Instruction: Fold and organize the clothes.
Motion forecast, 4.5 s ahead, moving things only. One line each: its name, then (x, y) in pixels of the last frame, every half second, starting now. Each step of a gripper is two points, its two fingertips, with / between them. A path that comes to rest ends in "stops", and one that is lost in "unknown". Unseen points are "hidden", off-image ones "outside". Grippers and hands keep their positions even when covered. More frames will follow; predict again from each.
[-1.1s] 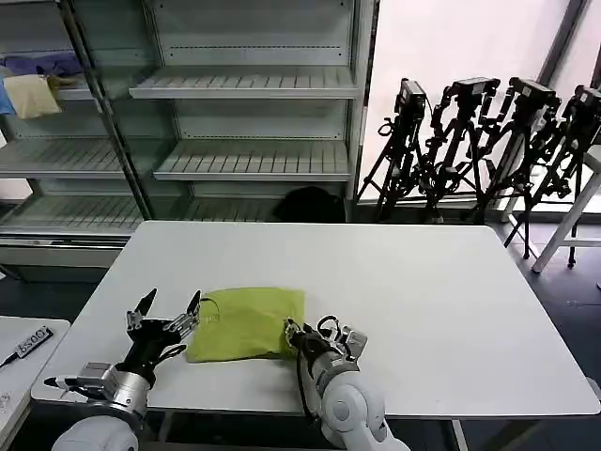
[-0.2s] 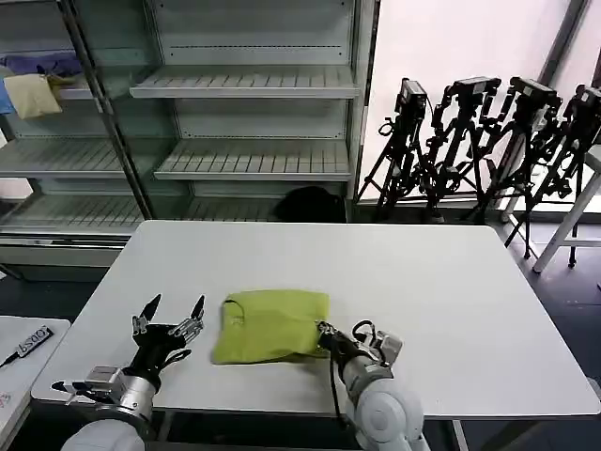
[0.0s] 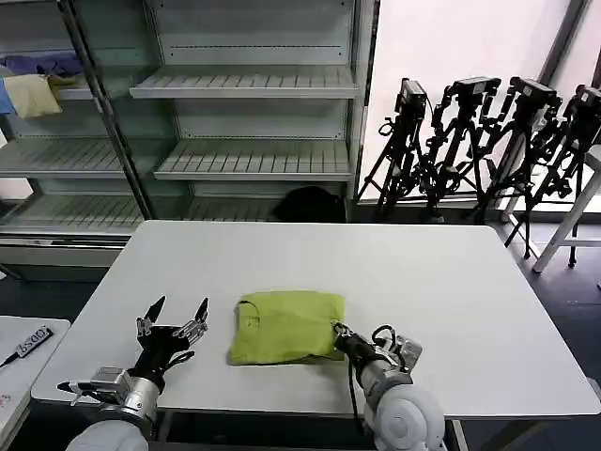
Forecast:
lime green shirt: (288, 327) (318, 330) stops
robot's left gripper: (168, 295)/(205, 296) (169, 300)/(205, 301) (168, 300)/(204, 300) (172, 298)/(208, 299) (172, 291)/(208, 293) (179, 288)/(215, 293) (175, 287)/(210, 291) (163, 288)/(199, 290) (159, 289)/(195, 290) unknown
robot's right gripper: (336, 317)/(336, 317) (367, 321)/(367, 321) (360, 318)/(388, 327) (387, 316)/(418, 323) (437, 304)/(474, 305) (453, 296)/(492, 291) (448, 294)/(486, 287) (440, 293)/(478, 285) (437, 289)/(475, 282) unknown

